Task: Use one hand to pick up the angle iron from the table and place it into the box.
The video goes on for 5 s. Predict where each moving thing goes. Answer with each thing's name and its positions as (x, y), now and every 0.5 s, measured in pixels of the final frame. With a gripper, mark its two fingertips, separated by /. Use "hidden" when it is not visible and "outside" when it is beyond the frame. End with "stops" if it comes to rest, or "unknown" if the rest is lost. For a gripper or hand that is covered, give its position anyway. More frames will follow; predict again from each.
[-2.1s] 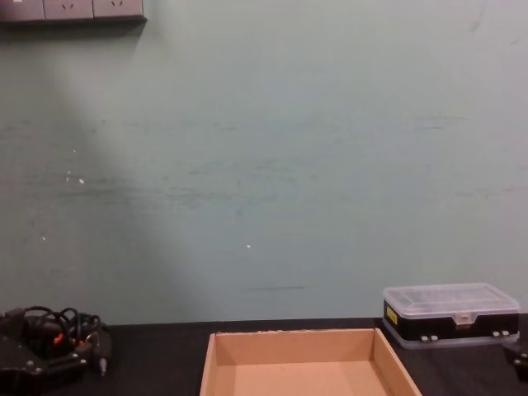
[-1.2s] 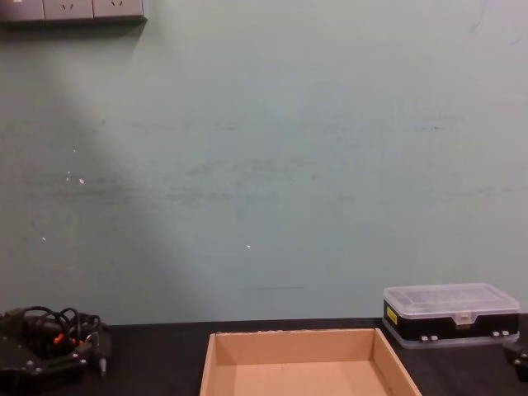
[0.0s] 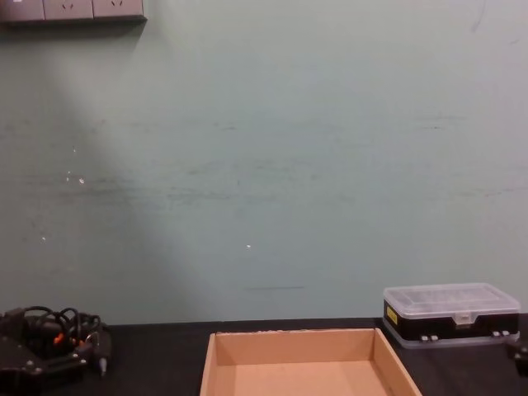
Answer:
robot's right gripper: (511, 346)/outside (504, 304)/outside (516, 336)/outside outside outside outside outside outside outside outside/(437, 380) (375, 300)/(392, 277)

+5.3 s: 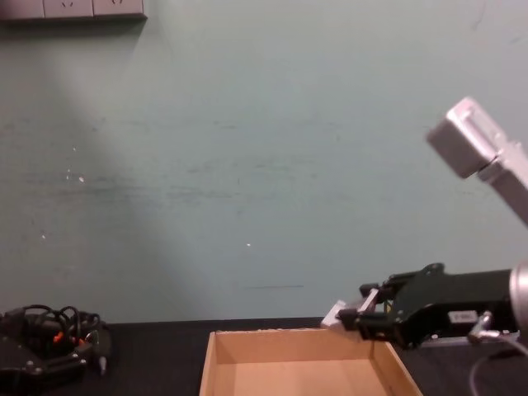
small grey metal angle bracket: (349, 317) (348, 360) hidden hidden (371, 393) (371, 393) hidden (371, 393) stops
robot's right gripper: (346, 321)/(363, 299) (341, 376)/(356, 352) (345, 391)/(363, 362) outside/(372, 346) (345, 355)/(383, 307) (360, 312)/(401, 262) outside/(416, 360) outside outside outside outside

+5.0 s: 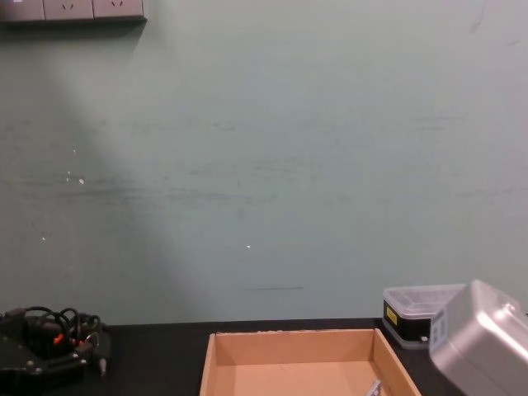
slotted silver angle bracket: hidden hidden hidden hidden hidden hidden hidden (309, 304) (293, 334) (277, 364) (290, 394)
robot's right gripper: outside outside outside outside outside outside outside/(306, 371) (299, 323)/(319, 301) (275, 356)/(295, 334) (268, 381)/(287, 359) outside/(295, 366)

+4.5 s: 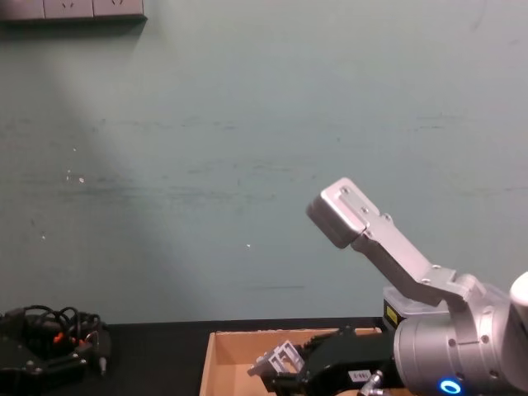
slotted silver angle bracket: (277, 364) (290, 394) stops
robot's right gripper: (268, 381)/(287, 359) outside/(295, 366) outside/(306, 355) (271, 368)/(318, 326) (296, 312)/(349, 271) outside/(375, 349) outside outside outside outside outside

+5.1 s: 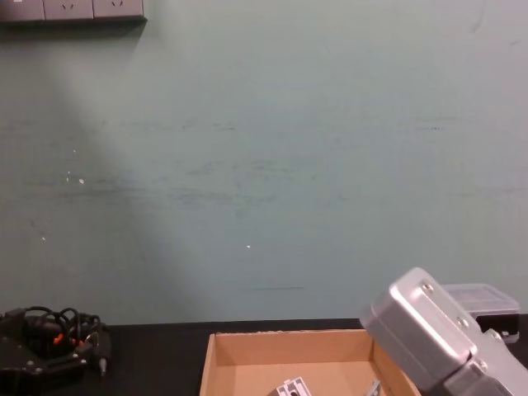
triangular silver angle bracket: hidden hidden hidden hidden (272, 337) (284, 334) (271, 352) hidden hidden hidden hidden
robot's right gripper: outside outside outside outside (269, 393)/(276, 387) (298, 342)/(304, 337) (269, 382)/(274, 377) outside/(283, 377) (262, 378)/(312, 337) (362, 304)/(419, 269) (474, 333)/outside

